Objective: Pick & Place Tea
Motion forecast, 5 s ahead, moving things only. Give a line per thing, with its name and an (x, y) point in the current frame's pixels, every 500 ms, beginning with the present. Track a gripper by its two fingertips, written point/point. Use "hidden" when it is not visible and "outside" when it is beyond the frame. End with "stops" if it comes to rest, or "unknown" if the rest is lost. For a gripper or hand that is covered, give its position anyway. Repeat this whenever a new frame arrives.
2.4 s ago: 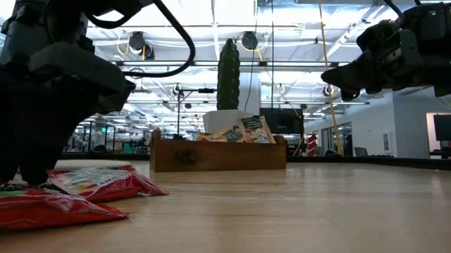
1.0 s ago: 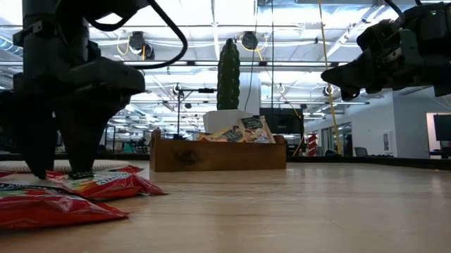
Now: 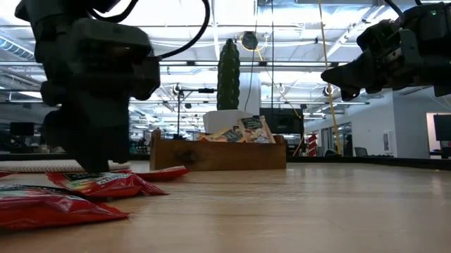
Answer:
red sachet: (149, 175) (155, 174) (160, 174) (168, 172) (179, 170) (165, 108) (167, 123) (169, 138) (155, 137) (146, 136) (144, 136)
wooden box: (218, 154) (218, 154) (218, 154) (218, 154) (218, 154) (218, 154) (214, 154) (209, 154) (196, 154) (187, 154) (185, 154)
beige sachet: (256, 133) (256, 133) (256, 133) (256, 133) (256, 133) (256, 133) (252, 133) (248, 133) (237, 133) (229, 133) (226, 133)
yellow sachet: (225, 141) (225, 141) (225, 141) (225, 141) (225, 141) (225, 141) (221, 141) (216, 141) (204, 141) (195, 141) (192, 141)
robot's left gripper: (91, 187)/(108, 174) (134, 144)/(131, 138) (163, 161)/(157, 167) (152, 203)/(144, 216) (149, 207)/(149, 208) (165, 109)/(165, 109) (181, 128)/(181, 128) (165, 141)/(165, 142) (153, 136)/(152, 136) (139, 132)/(139, 132) (148, 132)/(144, 132)
robot's right gripper: (323, 98)/(323, 98) (323, 97)/(323, 97) (323, 97)/(323, 97) (323, 98)/(323, 98) (323, 98)/(323, 98) (323, 97)/(323, 97) (322, 81)/(322, 81) (322, 86)/(322, 86) stops

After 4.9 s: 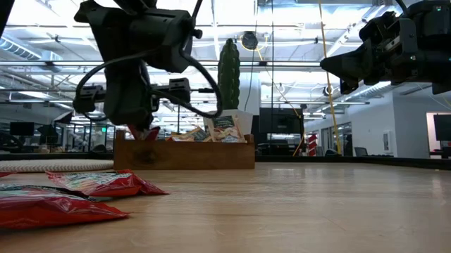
red sachet: (144, 134) (144, 145) hidden hidden hidden hidden hidden hidden hidden (150, 148) (150, 144)
robot's left gripper: (145, 131)/(144, 131) (152, 132)/(140, 135) (169, 101)/(151, 112) (135, 143)/(128, 145) (145, 144)/(138, 146) (140, 140)/(139, 140) (155, 142)/(155, 142) (153, 149)/(153, 149) (142, 164)/(142, 164) (147, 155)/(147, 155) (150, 148)/(150, 148)

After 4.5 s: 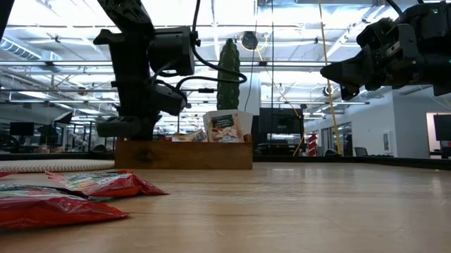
red sachet: (0, 174) (0, 174) (0, 174) (0, 174) (0, 174) (0, 174) (0, 174) (1, 172) (18, 168) (49, 168) (61, 169)
robot's left gripper: (147, 155)/(147, 155) (150, 148)/(150, 148) (150, 136)/(150, 136) (81, 136)/(67, 138) outside outside outside outside outside (73, 92)/(73, 92) (82, 101)/(85, 105)

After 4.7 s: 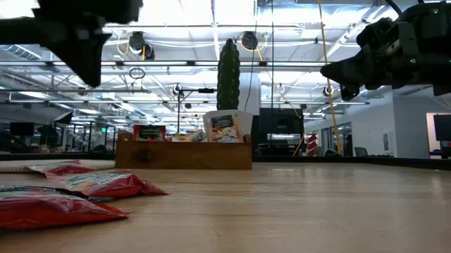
red sachet: (61, 169) (61, 169) (61, 169) (61, 169) (66, 170) (63, 170) (60, 171) (62, 171) (65, 171) (63, 171) (79, 148)
robot's left gripper: (96, 87)/(96, 87) (69, 121)/(68, 129) (81, 141)/(87, 133) (72, 159)/(78, 150) (65, 173)/(70, 166) (61, 169)/(65, 159) (105, 113)/(97, 99) (91, 140)/(61, 146) (82, 155)/(38, 165) (75, 187)/(24, 194) (70, 194)/(67, 194)

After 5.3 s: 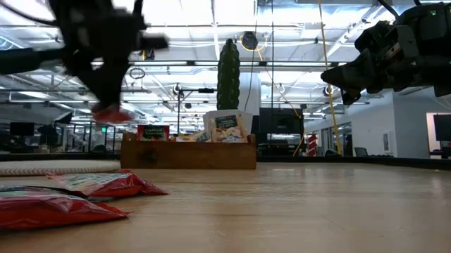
red sachet: (112, 115) (144, 111) (149, 129) (152, 136) (154, 145) stops
robot's left gripper: (112, 121)/(112, 121) (144, 110)/(144, 110) (152, 127)/(151, 127) (154, 135)/(144, 138) (168, 104)/(155, 112) (143, 128)/(142, 128) (145, 146)/(145, 146) (145, 159)/(145, 159) (147, 158)/(147, 158) (147, 149)/(147, 150) (146, 139)/(146, 140)

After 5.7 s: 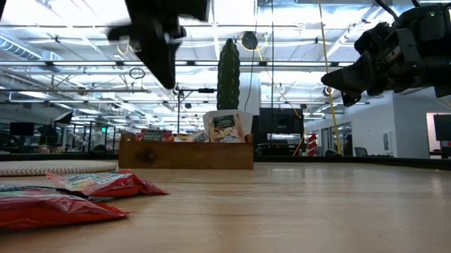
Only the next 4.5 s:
red sachet: (104, 184) (104, 184) (104, 184) (104, 184) (109, 185) (118, 184) (137, 142) (156, 87) (148, 107) (150, 123)
red sachet: (46, 208) (46, 208) (46, 208) (46, 208) (46, 208) (41, 202) (37, 199) (42, 208) stops
robot's left gripper: (170, 91)/(170, 92) (150, 72)/(148, 44) (101, 136)/(111, 114) (79, 183)/(93, 165) (79, 187)/(93, 159) (74, 201)/(80, 187) (114, 156)/(114, 156) (152, 49)/(152, 49) (137, 93)/(137, 93) (145, 110)/(145, 110)

